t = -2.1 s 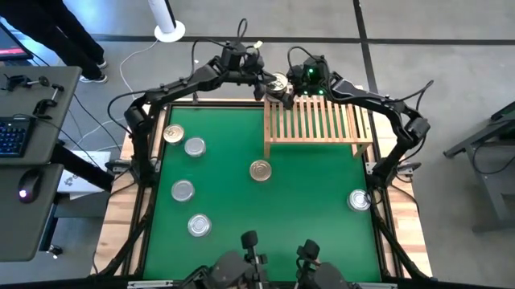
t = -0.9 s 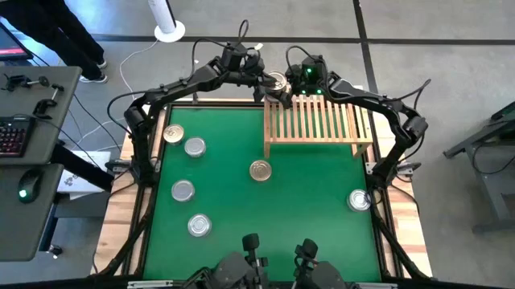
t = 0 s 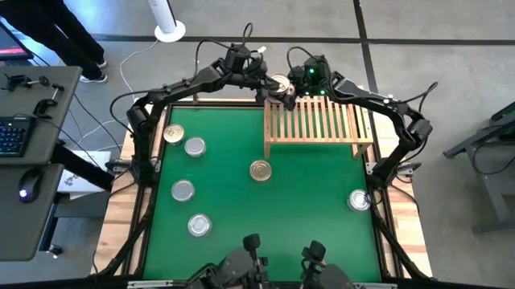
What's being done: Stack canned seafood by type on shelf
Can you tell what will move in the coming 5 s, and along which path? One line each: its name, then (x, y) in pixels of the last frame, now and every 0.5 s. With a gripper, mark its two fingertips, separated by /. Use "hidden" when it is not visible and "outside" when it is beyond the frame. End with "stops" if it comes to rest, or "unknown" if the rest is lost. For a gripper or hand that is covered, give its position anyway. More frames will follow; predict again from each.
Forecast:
gold pull-tab can: (260, 170) (260, 170) (260, 170) (260, 170) (260, 170) (260, 170) (260, 170) (260, 170) (260, 170) (264, 173) (262, 189)
robot's left gripper: (277, 86)/(277, 86) (274, 86)/(274, 86) (274, 85)/(274, 85) (277, 81)/(277, 81) (278, 76)/(278, 76) (265, 109)/(265, 109) (251, 161)/(251, 161) (240, 180)/(240, 180) (244, 164)/(244, 164) (257, 171)/(257, 171) (264, 180)/(264, 180)
robot's right gripper: (274, 94)/(283, 80) (276, 94)/(285, 79) (280, 97)/(287, 81) (289, 96)/(298, 80) (286, 115)/(293, 97) (284, 159)/(287, 137) (286, 189)/(288, 168) (281, 204)/(285, 186) (269, 190)/(274, 173) (262, 185)/(268, 168) (259, 198)/(262, 180)

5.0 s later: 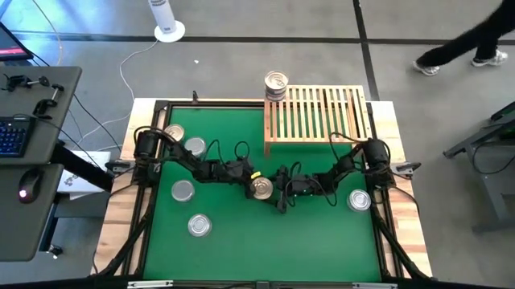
gold pull-tab can: (262, 189) (265, 189) (265, 194) (270, 197) (269, 196) (269, 198) (270, 191) (272, 184) (273, 161) (275, 139) (276, 116)
robot's left gripper: (264, 180)/(264, 180) (255, 181)/(255, 181) (248, 183)/(248, 183) (253, 190)/(253, 190) (258, 197)/(258, 197) (260, 197)/(260, 197) (248, 188)/(248, 188) stops
robot's right gripper: (259, 198)/(262, 180) (264, 201)/(269, 184) (266, 204)/(269, 186) (273, 208)/(274, 191) (271, 209)/(271, 190) (268, 208)/(268, 189) (270, 209)/(270, 191) (272, 192)/(272, 171) (273, 128)/(283, 111) (272, 124)/(282, 107) (274, 128)/(283, 110)

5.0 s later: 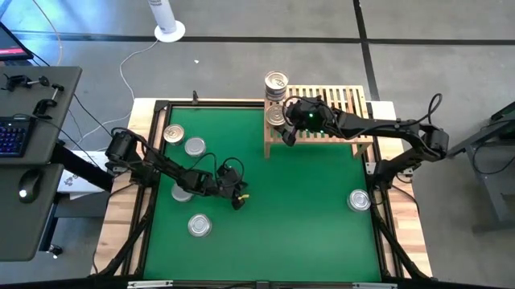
robot's left gripper: (247, 185)/(247, 185) (249, 186)/(249, 186) (250, 186)/(250, 186) (250, 186)/(250, 186) (250, 186)/(250, 186) (250, 186)/(250, 186) (249, 181)/(249, 181) (254, 131)/(254, 131) (270, 122)/(270, 122) (274, 120)/(274, 120) (262, 140)/(262, 140)
robot's right gripper: (274, 128)/(283, 110) (277, 126)/(287, 108) (277, 126)/(286, 108) (282, 125)/(290, 107) (288, 133)/(294, 116) (280, 123)/(289, 108) (282, 129)/(288, 112) (285, 162)/(292, 145) (285, 172)/(291, 155) (285, 173)/(290, 156) (284, 184)/(288, 165)

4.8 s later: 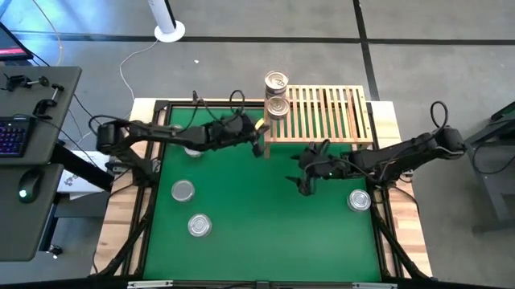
silver can: (359, 201) (359, 201) (359, 201) hidden hidden (327, 201) (325, 201) (319, 206) (316, 207) (313, 205) (309, 202)
robot's left gripper: (270, 127)/(270, 127) (250, 175)/(250, 175) (237, 191)/(237, 191) (243, 183)/(243, 183) (258, 191)/(258, 191) (260, 191)/(260, 191) (263, 186)/(263, 186) (265, 180)/(265, 180) (283, 198)/(283, 198) (297, 205)/(297, 205) (298, 204)/(298, 204)
robot's right gripper: (285, 177)/(290, 158) (284, 194)/(285, 175) (275, 206)/(276, 187) (331, 207)/(343, 194) (335, 203)/(351, 196) (309, 204)/(318, 189) (319, 204)/(327, 190) (301, 207)/(310, 190) (328, 219)/(333, 202) (319, 217)/(322, 200) (311, 213)/(313, 195)

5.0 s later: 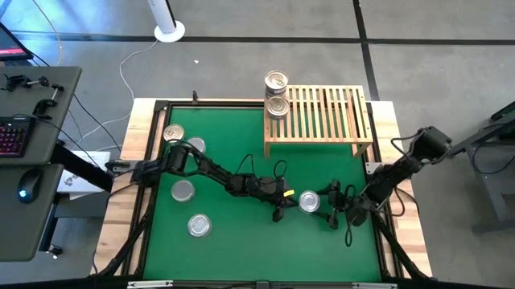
silver can: (309, 201) (305, 203) (303, 206) (300, 209) (283, 208) (282, 208) (280, 207) (279, 206) (277, 206) (278, 210) (282, 209)
robot's left gripper: (298, 204)/(298, 204) (297, 206)/(297, 206) (297, 208)/(297, 208) (282, 202)/(282, 202) (275, 199)/(275, 199) (273, 201)/(273, 201) (266, 209)/(266, 209) (272, 209)/(272, 209) (263, 208)/(263, 208) (264, 206)/(264, 206) (271, 206)/(271, 206)
robot's right gripper: (311, 213)/(313, 194) (305, 215)/(306, 195) (299, 213)/(302, 196) (302, 220)/(304, 203) (303, 217)/(306, 202) (293, 215)/(296, 198) (286, 218)/(288, 200) (281, 217)/(283, 199) (283, 219)/(285, 201) (284, 217)/(285, 199) (280, 219)/(281, 200)

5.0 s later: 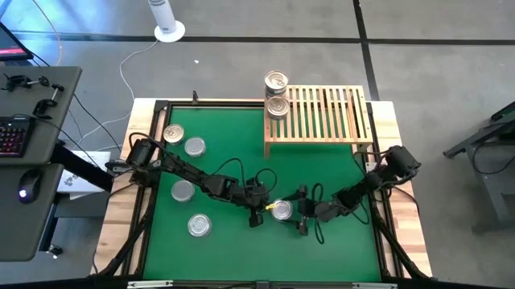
robot's right gripper: (280, 219)/(281, 200) (290, 217)/(292, 198) (284, 220)/(286, 201) (282, 220)/(283, 201) (283, 220)/(284, 203) (285, 219)/(286, 205) (284, 220)/(284, 202) (278, 219)/(278, 199) (275, 218)/(275, 199) (282, 216)/(283, 199) (289, 214)/(290, 197)

